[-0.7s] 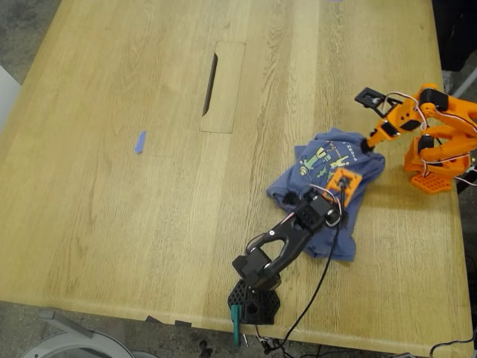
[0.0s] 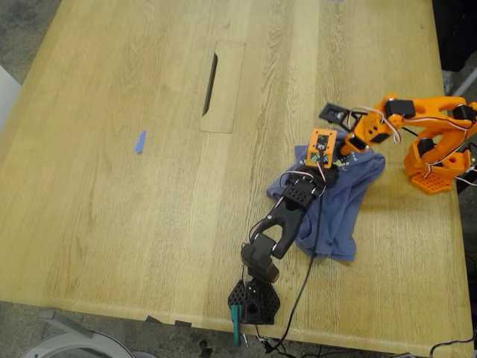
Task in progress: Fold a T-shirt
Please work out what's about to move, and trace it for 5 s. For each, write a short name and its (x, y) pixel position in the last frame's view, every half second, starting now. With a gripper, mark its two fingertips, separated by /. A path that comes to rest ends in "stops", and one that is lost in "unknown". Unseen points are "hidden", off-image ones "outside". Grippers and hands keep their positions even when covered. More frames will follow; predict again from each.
left gripper: (313, 186)/(305, 183) (295, 188)/(288, 186) (290, 187)/(284, 185) (296, 183)/(290, 181) (289, 182)/(283, 180) (282, 181)/(276, 179) (260, 197)/(255, 197) (228, 225)/(224, 228) (195, 254)/(194, 258) (199, 266)/(198, 271) (203, 279)/(202, 284)
right gripper: (341, 157)/(338, 154) (361, 156)/(358, 152) (367, 145)/(364, 141) (356, 133)/(353, 130) (354, 140)/(352, 137) (353, 147)/(350, 144) (374, 144)/(372, 142) (409, 133)/(410, 133) (444, 122)/(447, 124) stops

